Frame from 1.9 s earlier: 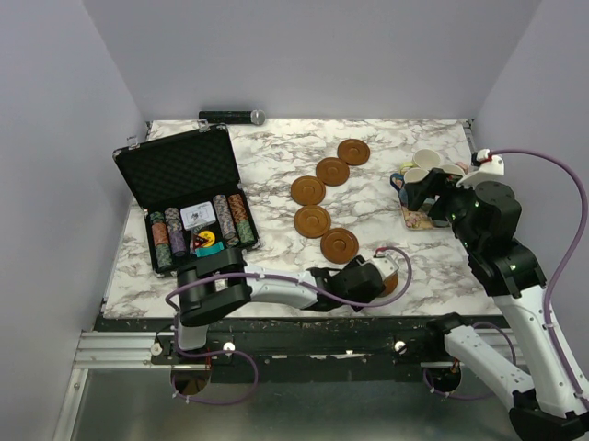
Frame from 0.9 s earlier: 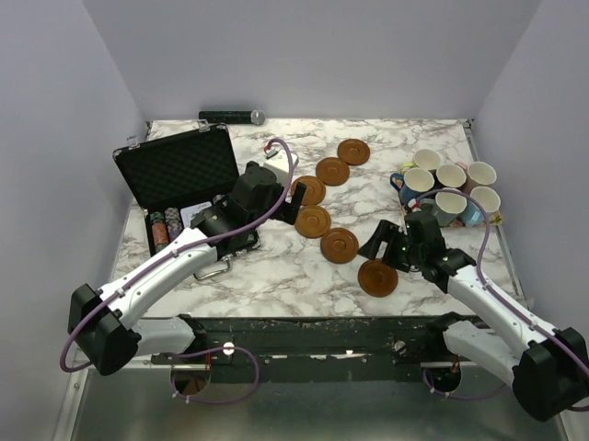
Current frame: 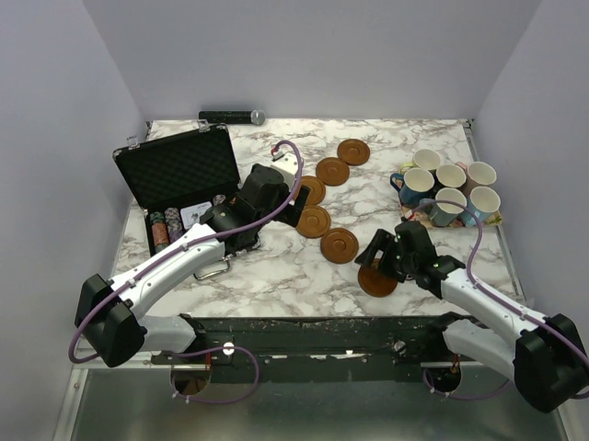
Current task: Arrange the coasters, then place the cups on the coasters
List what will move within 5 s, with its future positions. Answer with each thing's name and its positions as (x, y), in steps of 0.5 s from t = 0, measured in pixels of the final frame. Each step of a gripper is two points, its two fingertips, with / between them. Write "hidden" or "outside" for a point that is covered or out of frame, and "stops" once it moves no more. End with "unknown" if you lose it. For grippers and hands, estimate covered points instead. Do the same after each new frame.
brown round coaster: (377, 277) (377, 275) (376, 271) (375, 265) stops
robot's left gripper: (271, 192)/(300, 206) (271, 192)/(300, 206) (271, 192)/(300, 207) (272, 193)/(300, 207) (272, 193)/(300, 207) (272, 193)/(300, 208) (268, 190)/(297, 204) (233, 175)/(264, 179) (237, 147)/(268, 148) (246, 157)/(275, 157) (246, 155)/(275, 155)
robot's right gripper: (357, 259)/(378, 269) (357, 258)/(378, 270) (356, 250)/(377, 262) (355, 246)/(376, 257) (354, 243)/(375, 255) (354, 243)/(377, 254) (353, 203)/(379, 206) (422, 158)/(448, 165) (440, 138)/(455, 144) (434, 153)/(447, 155) (436, 158)/(441, 159)

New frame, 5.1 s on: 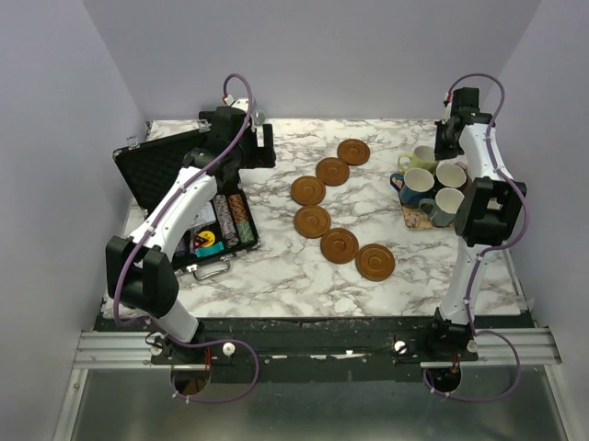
light green mug: (421, 162) (417, 158) (404, 140) (375, 119) (355, 127) (357, 132) (358, 135) stops
robot's left gripper: (245, 156)/(274, 156) (245, 156)/(274, 157) (243, 154)/(273, 155) (243, 148)/(272, 149) stops
robot's right gripper: (438, 159)/(439, 159) (436, 156)/(436, 156) (425, 131)/(425, 131) (390, 113)/(391, 113) (370, 118)/(370, 118) (372, 124)/(372, 124) (371, 128)/(371, 128) (370, 129)/(370, 129) (369, 130)/(369, 130) (369, 130)/(369, 130) (365, 126)/(373, 127)

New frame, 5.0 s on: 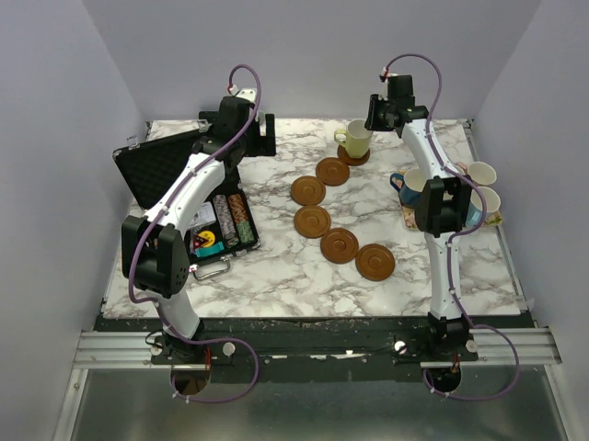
dark blue mug: (414, 186) (414, 186) (414, 186) (414, 186) (414, 186) (414, 186) (414, 186) (413, 186) (411, 184) (410, 164) (360, 159)
robot's right gripper: (365, 126)/(373, 127) (360, 123)/(376, 123) (384, 99)/(403, 99) (420, 158)/(435, 160) (424, 181)/(434, 183) (430, 180)/(438, 182) (431, 183)/(436, 184) (432, 183)/(432, 183) (429, 178)/(429, 178) (427, 157)/(427, 157) (376, 151)/(376, 151)

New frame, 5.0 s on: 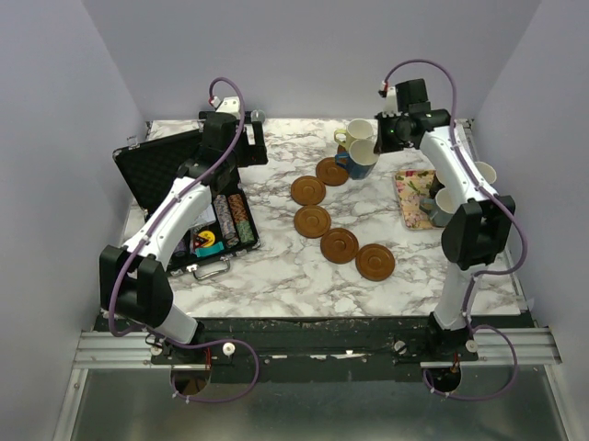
dark blue mug: (360, 159) (343, 154) (338, 156) (336, 157) stops
robot's left gripper: (234, 150)/(264, 148) (226, 151)/(257, 150) (224, 153)/(254, 151) (223, 153)/(254, 151) (223, 154)/(254, 152) (222, 155)/(253, 153) (221, 155)/(252, 153) (221, 155)/(252, 153) (254, 141)/(281, 140) (293, 139)/(314, 135) (307, 140)/(323, 133)
robot's right gripper: (377, 150)/(377, 150) (356, 145)/(356, 145) (352, 147)/(352, 147) (349, 149)/(349, 149) (347, 150)/(347, 150) (347, 150)/(347, 150) (343, 149)/(348, 149) (337, 148)/(350, 147) (337, 134)/(352, 133) (388, 136)/(403, 140) (393, 150)/(409, 154)

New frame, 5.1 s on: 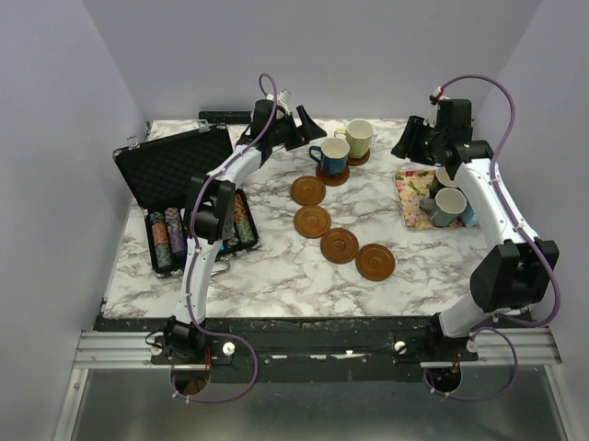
robot's left gripper: (308, 140)/(324, 133) (311, 151)/(325, 142) (312, 150)/(325, 141) (311, 151)/(324, 142) (294, 139)/(315, 133) (279, 121)/(304, 120) (274, 141)/(299, 142) (273, 142)/(298, 143) (272, 145)/(297, 146) stops
robot's right gripper: (393, 151)/(409, 155) (392, 153)/(407, 157) (392, 154)/(407, 158) (392, 157)/(406, 161) (426, 153)/(441, 159) (458, 167)/(468, 172) (460, 162)/(467, 163) (456, 168)/(462, 168) stops

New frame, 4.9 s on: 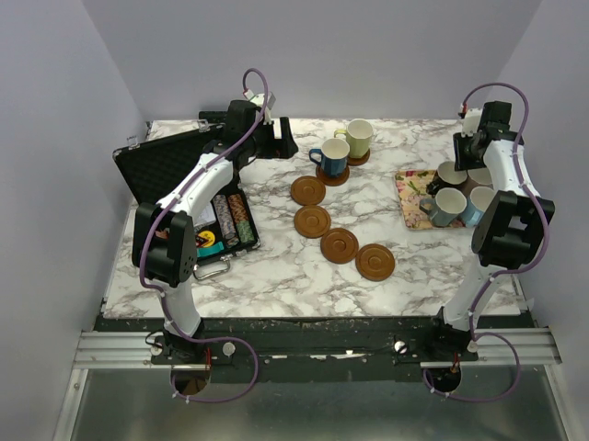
black mug: (446, 178) (441, 180) (436, 180) (411, 178) (383, 175) (355, 172) (354, 176) (352, 182) (346, 193) (345, 198) (346, 200)
robot's left gripper: (273, 147)/(297, 148) (273, 148)/(297, 149) (273, 149)/(297, 150) (270, 146)/(295, 147) (307, 151)/(330, 167) (325, 169)/(344, 189) (338, 181)/(342, 186) (340, 189)/(342, 192) (331, 200)/(334, 202) (332, 205)/(334, 208) (331, 207)/(334, 210)
robot's right gripper: (455, 169)/(465, 168) (452, 177)/(458, 176) (452, 178)/(452, 178) (443, 168)/(443, 168) (397, 164)/(397, 164) (372, 171)/(372, 171) (368, 170)/(368, 170) (365, 175)/(369, 175) (351, 183)/(362, 183) (350, 188)/(361, 187) (352, 190)/(363, 189)

